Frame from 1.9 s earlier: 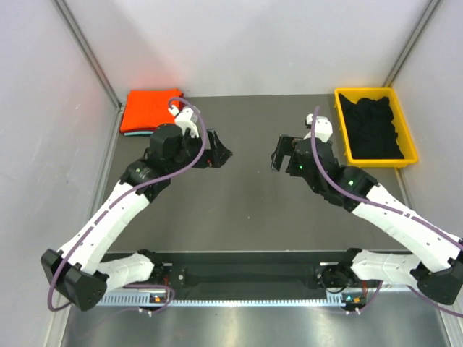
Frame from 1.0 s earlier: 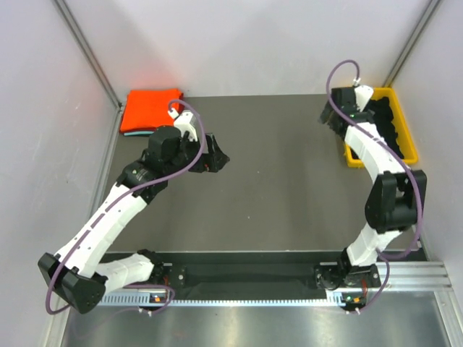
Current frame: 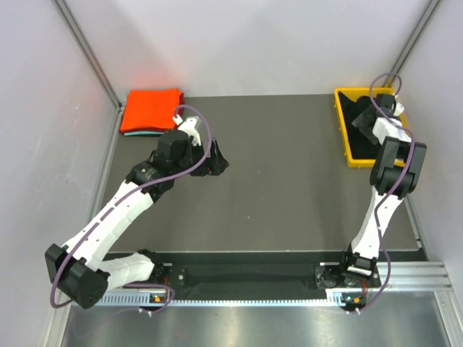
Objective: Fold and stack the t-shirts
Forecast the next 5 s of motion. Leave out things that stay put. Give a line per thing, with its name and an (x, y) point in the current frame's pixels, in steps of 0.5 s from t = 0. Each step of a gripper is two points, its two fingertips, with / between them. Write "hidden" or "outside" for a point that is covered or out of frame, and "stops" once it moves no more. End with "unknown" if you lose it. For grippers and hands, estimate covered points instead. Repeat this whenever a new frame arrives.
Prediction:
black t-shirt: (370, 128) (370, 128) (376, 71) (300, 162) (273, 194) (273, 194) (273, 193) (274, 192) (275, 135) (268, 155) (261, 175)
robot's left gripper: (207, 164)/(228, 164) (203, 165)/(224, 164) (198, 164)/(219, 163) (190, 162)/(212, 161) (205, 201)/(222, 197) (217, 207)/(232, 203) (226, 201)/(237, 198) (236, 194)/(236, 194) (202, 86)/(202, 86) (188, 140)/(188, 140) (190, 159)/(190, 159)
robot's right gripper: (357, 128)/(368, 138) (367, 129)/(368, 129) (399, 40)/(399, 41) (287, 165)/(288, 165) (296, 187)/(308, 191) (307, 155)/(316, 161) (301, 153)/(309, 159) (302, 154)/(302, 154) (378, 67)/(378, 67) (380, 124)/(380, 124) (365, 156)/(365, 156)

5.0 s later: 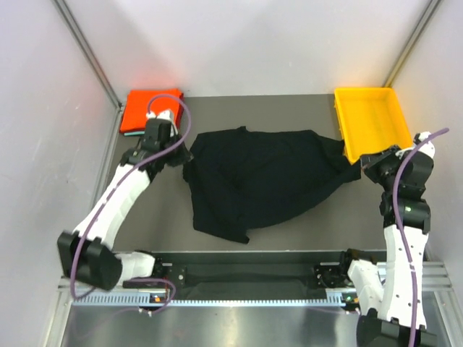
black t-shirt: (260, 176) (263, 171) (265, 167) (265, 168) (265, 168) (271, 165) (274, 163) stops
robot's left gripper: (191, 156)/(191, 156) (214, 124)/(215, 124) (191, 164)/(202, 160) (186, 186)/(196, 181) (199, 185)/(199, 185) (209, 150)/(209, 150) (225, 146)/(225, 146) (221, 141)/(229, 140) (213, 141)/(220, 139) (215, 150)/(221, 149) (217, 152)/(223, 151)
robot's right gripper: (364, 156)/(364, 156) (364, 157)/(364, 157) (361, 156)/(361, 156) (355, 157)/(355, 157) (348, 157)/(348, 157) (349, 158)/(349, 158) (350, 158)/(350, 158) (349, 158)/(349, 158) stops

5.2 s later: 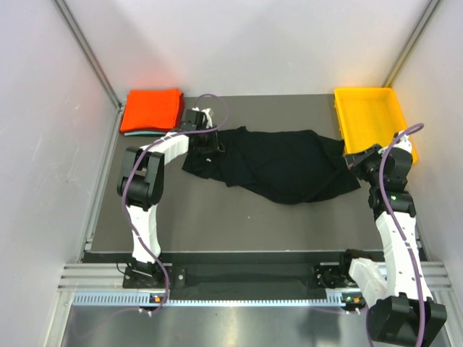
black t-shirt: (275, 163) (275, 163) (264, 143) (260, 163) (246, 205) (248, 167) (248, 141) (233, 182) (222, 215) (229, 200) (237, 185)
robot's left gripper: (219, 151)/(224, 150) (222, 150)/(222, 150) (180, 89)/(180, 89) (138, 98)/(138, 98) (112, 109)/(112, 109) (155, 60)/(155, 60) (114, 45)/(114, 45) outside (45, 38)/(45, 38) (165, 89)/(165, 89) (181, 101)/(181, 101)
robot's right gripper: (347, 155)/(347, 155) (347, 156)/(347, 156) (372, 119)/(372, 119) (421, 139)/(421, 139) (402, 148)/(402, 148) (364, 91)/(364, 91) (378, 79)/(378, 79) (428, 162)/(428, 162) (397, 103)/(397, 103) (332, 115)/(332, 115) (320, 102)/(320, 102)

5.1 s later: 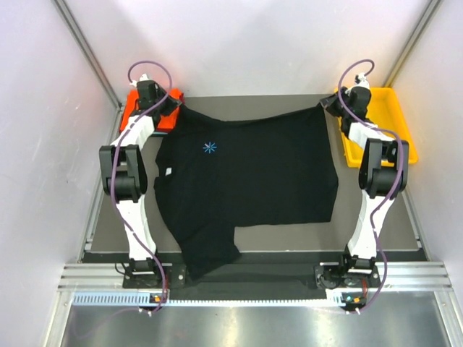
black t-shirt: (239, 181) (238, 185) (238, 189) (237, 191) (237, 192) (237, 192) stops
robot's left gripper: (179, 103)/(179, 103) (168, 111)/(168, 111) (170, 150)/(170, 150) (169, 158)/(169, 158) (172, 183)/(172, 183) (174, 190)/(174, 190) (174, 194)/(176, 192) (177, 177)/(183, 171) (198, 188)/(204, 183) (194, 200)/(200, 195) (193, 199)/(199, 194)
robot's right gripper: (320, 101)/(320, 101) (321, 114)/(321, 114) (322, 129)/(322, 129) (326, 134)/(326, 134) (327, 142)/(327, 142) (326, 146)/(326, 146) (326, 150)/(329, 152) (330, 159)/(337, 163) (311, 194)/(315, 196) (330, 202)/(334, 204) (349, 197)/(354, 201)

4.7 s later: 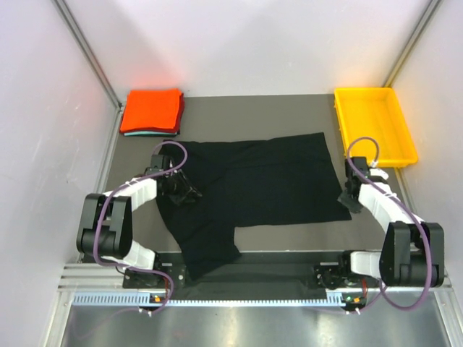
robot's left gripper: (194, 200)/(200, 195) (188, 190)/(196, 184) (158, 175)/(164, 167) (162, 172)/(167, 165) (161, 155)/(167, 148) (166, 153)/(170, 147) (165, 154)/(167, 152) (162, 160)/(165, 154) (169, 151)/(173, 144) (168, 153)/(171, 147) (158, 158)/(164, 151)
robot's right gripper: (347, 206)/(352, 209) (330, 182)/(336, 186) (315, 181)/(319, 184) (325, 184)/(329, 186) (332, 184)/(336, 187) (333, 184)/(337, 187) (336, 184)/(339, 187) (338, 187)/(342, 191) (320, 183)/(325, 186) (311, 170)/(315, 172) (312, 168)/(317, 171)

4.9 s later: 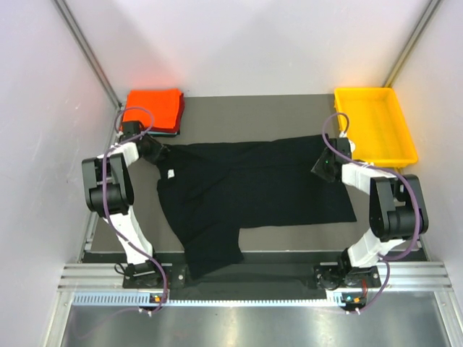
robot's left gripper: (163, 157)/(168, 150) (162, 168)/(169, 162) (173, 194)/(180, 187) (179, 194)/(184, 190) (183, 192)/(183, 192) (184, 185)/(184, 185) (186, 191)/(186, 191) (191, 199)/(191, 199) (187, 202)/(191, 200) (162, 185)/(169, 179) (156, 159)/(157, 158)
robot's right gripper: (313, 171)/(318, 173) (284, 156)/(290, 159) (225, 169)/(233, 171) (212, 174)/(220, 176) (210, 179)/(219, 182) (211, 183)/(219, 186) (211, 183)/(219, 185) (212, 183)/(220, 186) (214, 183)/(221, 185) (210, 184)/(218, 186) (194, 196)/(202, 196)

